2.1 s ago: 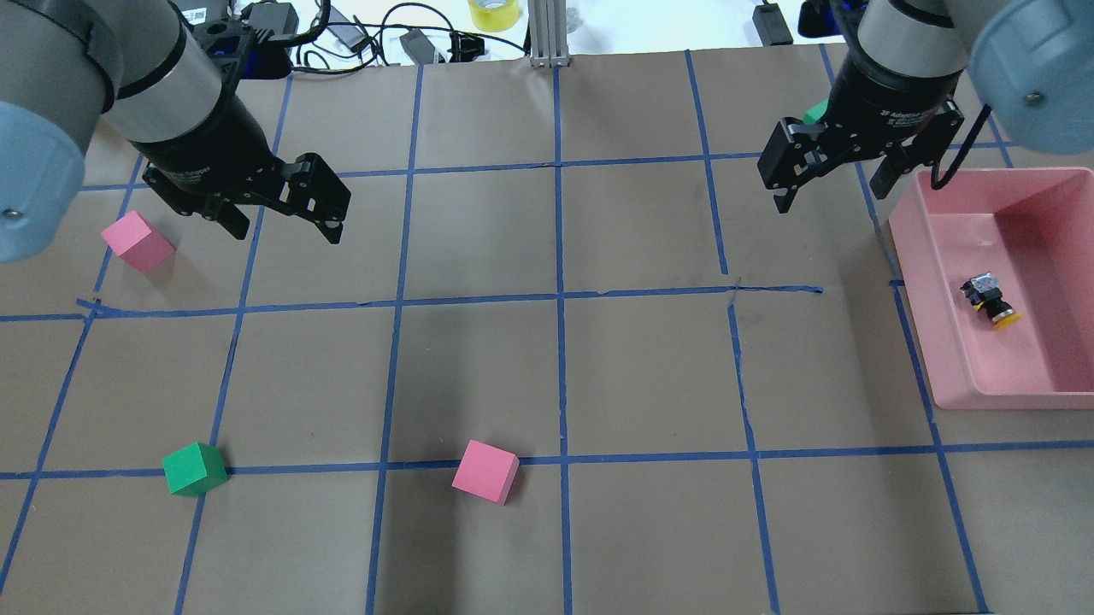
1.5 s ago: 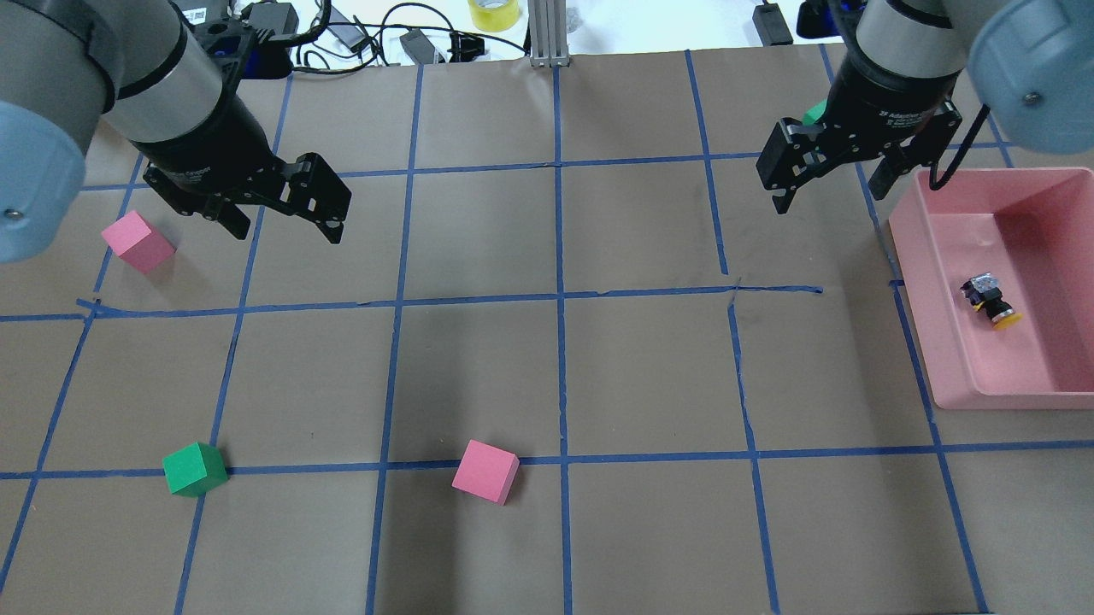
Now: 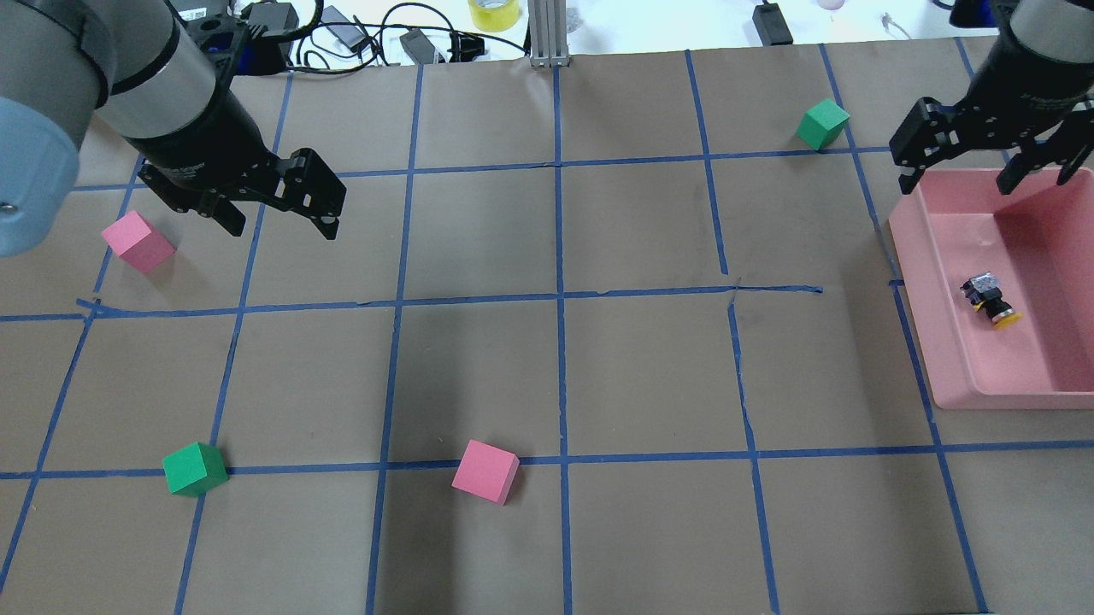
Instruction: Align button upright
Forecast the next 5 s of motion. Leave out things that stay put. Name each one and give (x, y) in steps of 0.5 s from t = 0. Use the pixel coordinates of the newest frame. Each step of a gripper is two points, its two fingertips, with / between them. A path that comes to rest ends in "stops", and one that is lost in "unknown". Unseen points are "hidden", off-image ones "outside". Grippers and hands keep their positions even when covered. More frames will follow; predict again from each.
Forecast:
yellow-capped black push button: (990, 301) (990, 301) (990, 301) (990, 301) (990, 301) (990, 301) (990, 301) (1021, 281) (1053, 260) (992, 236) (828, 209)
robot's right gripper: (932, 185)/(1021, 183) (979, 201)/(1062, 196) (991, 233)/(1068, 233) (983, 253)/(1056, 254) (977, 268)/(1047, 273) (968, 281)/(1036, 287) (964, 293)/(1025, 300) (979, 304)/(1012, 308) (1017, 274)/(1054, 277) (1011, 215)/(1049, 215) (813, 187)/(847, 189)

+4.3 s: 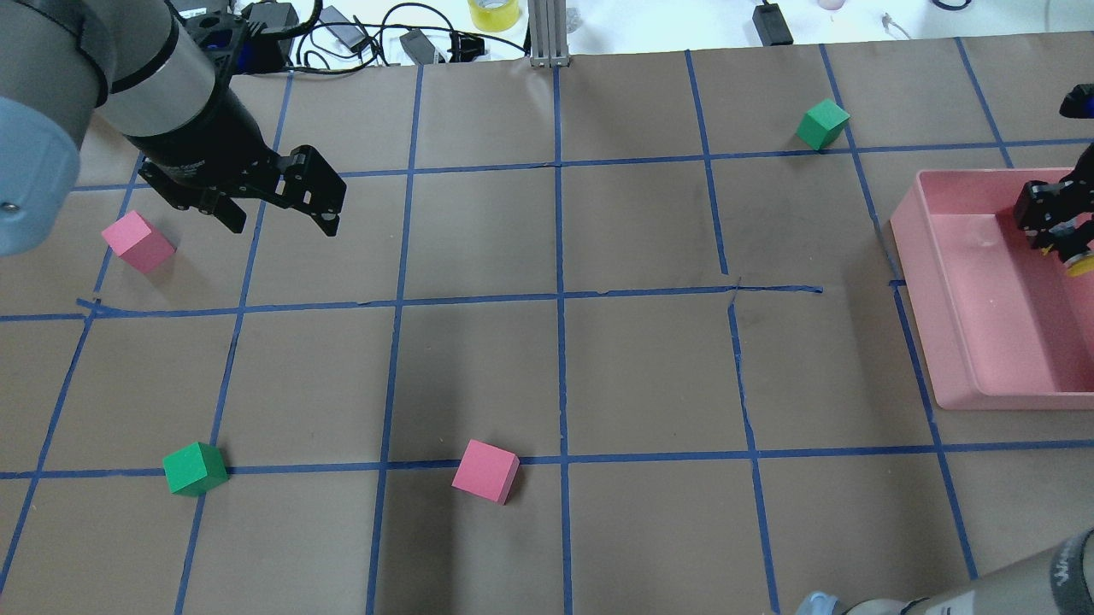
yellow-capped black push button: (1070, 249) (906, 222) (743, 198) (621, 217) (563, 239) (545, 247) stops
robot's left gripper: (245, 226)/(332, 228) (245, 226)/(331, 228) (245, 226)/(331, 229) (245, 226)/(331, 229) (245, 226)/(331, 228) (245, 227)/(331, 229) (245, 227)/(332, 229) (255, 227)/(340, 228) (294, 251)/(371, 254) (354, 281)/(421, 288) (363, 227)/(429, 238)
robot's right gripper: (1032, 242)/(1071, 244) (915, 191)/(951, 191) (715, 191)/(747, 194) (596, 209)/(624, 215) (542, 234)/(568, 242) (531, 244)/(556, 253) (529, 240)/(556, 249) (517, 225)/(569, 241) (564, 216)/(628, 219) (685, 211)/(763, 205) (714, 187)/(798, 178)

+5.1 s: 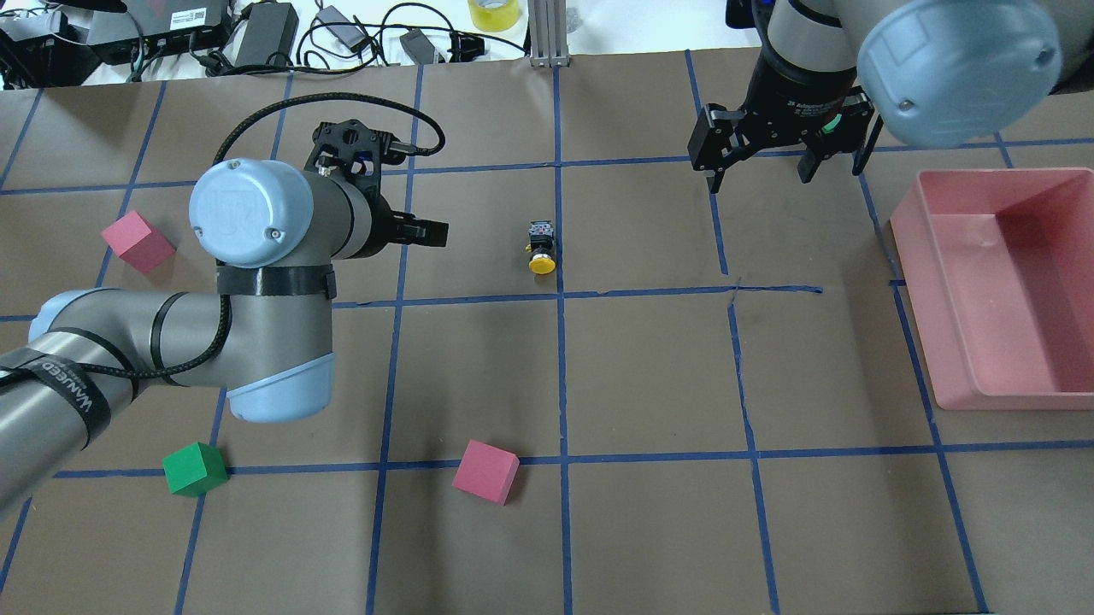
robot's left gripper: (366, 220)/(433, 231) (419, 247)/(483, 246) (475, 256)/(525, 258) (497, 246)/(544, 249) (512, 253)/(559, 254) (518, 256)/(561, 256) (528, 256)/(554, 257) (529, 253)/(554, 253) (521, 239)/(548, 240) (517, 232)/(545, 232) (533, 275)/(560, 267)

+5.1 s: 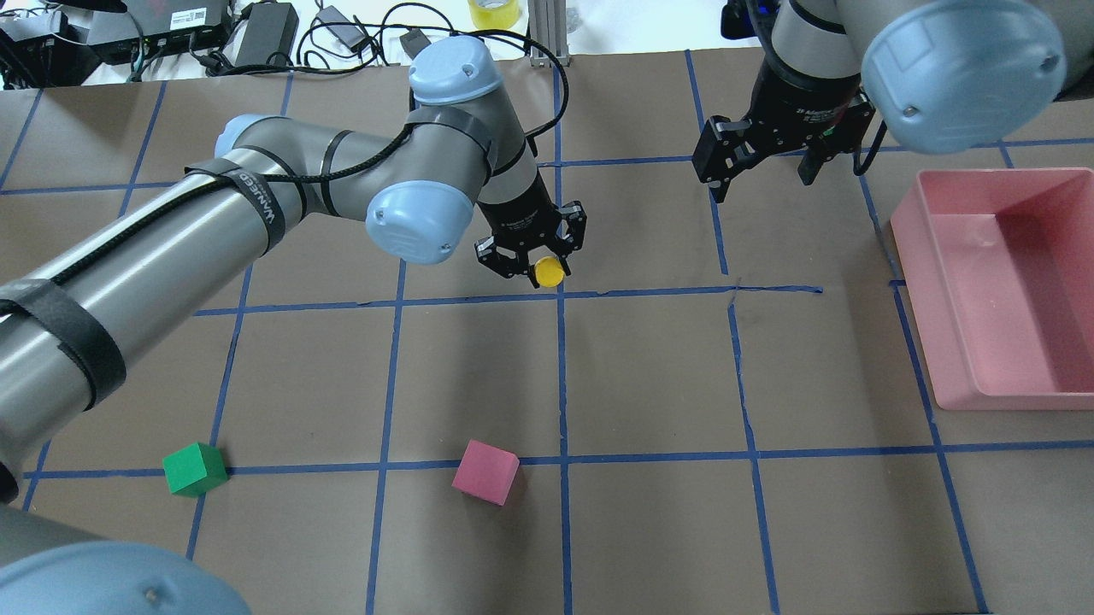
yellow-capped black push button: (545, 268) (566, 268) (560, 281) stops
robot's left gripper: (537, 280)/(563, 269) (558, 279)/(580, 261) (554, 292)/(574, 274) (558, 291)/(578, 273) (555, 291)/(582, 265) (530, 273)/(577, 231) (446, 227)/(508, 196) (321, 213)/(401, 208) (275, 203)/(362, 213) (272, 205)/(357, 217) (236, 178)/(324, 183)

